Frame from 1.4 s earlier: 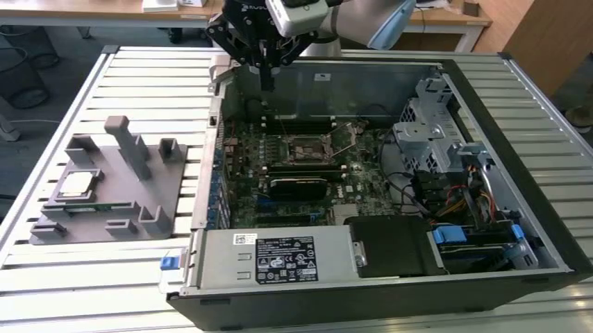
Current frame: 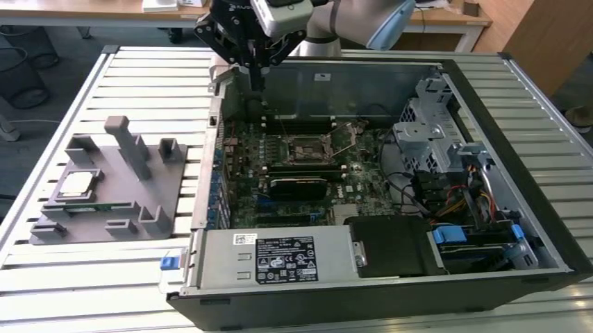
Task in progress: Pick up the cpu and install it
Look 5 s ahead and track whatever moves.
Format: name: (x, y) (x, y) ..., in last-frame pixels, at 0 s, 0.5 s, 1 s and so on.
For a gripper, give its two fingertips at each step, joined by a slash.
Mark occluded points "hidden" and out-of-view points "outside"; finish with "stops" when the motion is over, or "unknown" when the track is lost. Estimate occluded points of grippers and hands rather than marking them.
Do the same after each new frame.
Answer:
gripper: (258, 95)/(258, 95) (256, 95)/(255, 95) (255, 95)/(255, 95) (254, 95)/(253, 95) (252, 95)/(251, 95) (250, 95)/(249, 95) (247, 95)/(247, 95) (246, 95)/(245, 95) stops

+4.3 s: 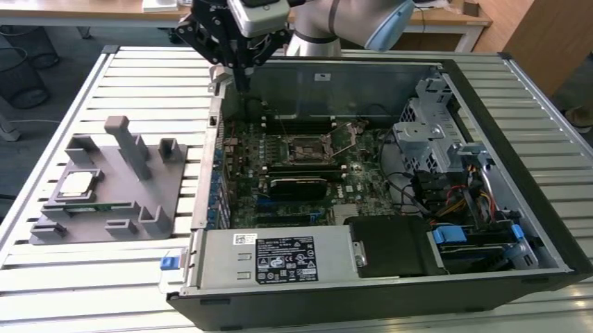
gripper: (244, 95)/(243, 95) (242, 95)/(242, 95) (240, 95)/(240, 95) (238, 96)/(238, 96) (236, 96)/(236, 96) (235, 96)/(234, 96) (233, 96)/(233, 96) (231, 96)/(231, 96) (230, 96)/(229, 96) (226, 96)/(226, 96) (221, 97)/(220, 97)

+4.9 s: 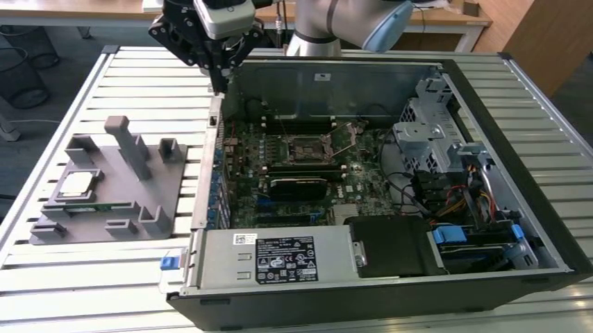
gripper: (222, 97)/(222, 97) (216, 97)/(216, 97) (212, 97)/(211, 97) (208, 97)/(207, 97) (204, 98)/(203, 98) (201, 98)/(201, 98) (198, 98)/(198, 98) (196, 99)/(195, 99) (194, 99)/(193, 99) (191, 99)/(191, 99) (188, 100)/(187, 100)

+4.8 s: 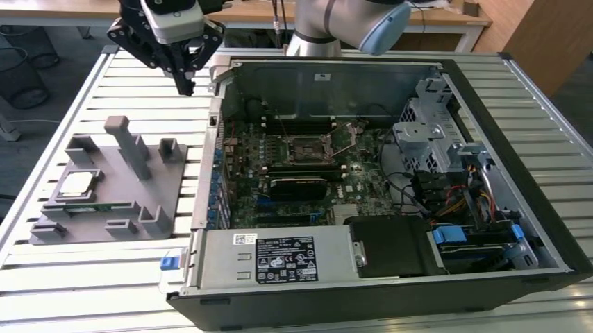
gripper: (189, 100)/(189, 100) (185, 100)/(185, 100) (177, 100)/(177, 100) (168, 101)/(167, 101) (159, 101)/(159, 101) (153, 102)/(153, 102) (148, 102)/(147, 102) (141, 103)/(141, 103) (136, 103)/(135, 103) (131, 104)/(131, 104) (127, 104)/(126, 104)

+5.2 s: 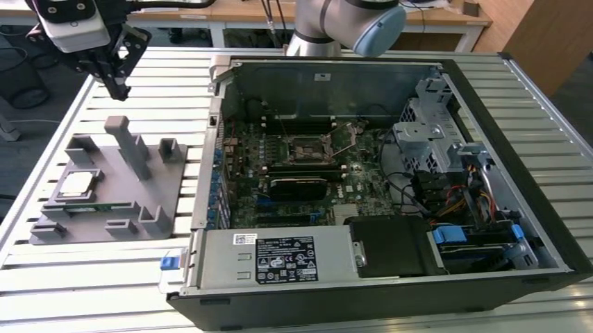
gripper: (125, 105)/(125, 105) (122, 105)/(121, 105) (119, 106)/(118, 106) (115, 106)/(114, 106) (111, 107)/(110, 107) (107, 107)/(106, 107) (102, 108)/(102, 108) (98, 108)/(98, 108) (94, 109)/(93, 109) (90, 109)/(89, 109) (86, 110)/(86, 110)

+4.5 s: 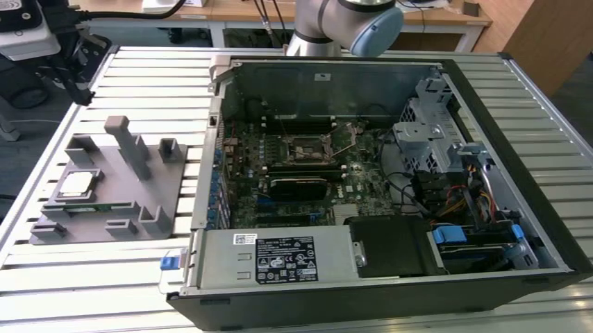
gripper: (90, 109)/(89, 109) (86, 110)/(86, 110) (83, 111)/(83, 110) (79, 111)/(79, 111) (74, 112)/(73, 112) (65, 112)/(64, 112) (57, 113)/(56, 113) (49, 114)/(48, 114) (40, 116)/(40, 116) (33, 117)/(32, 116) (29, 117)/(28, 117)

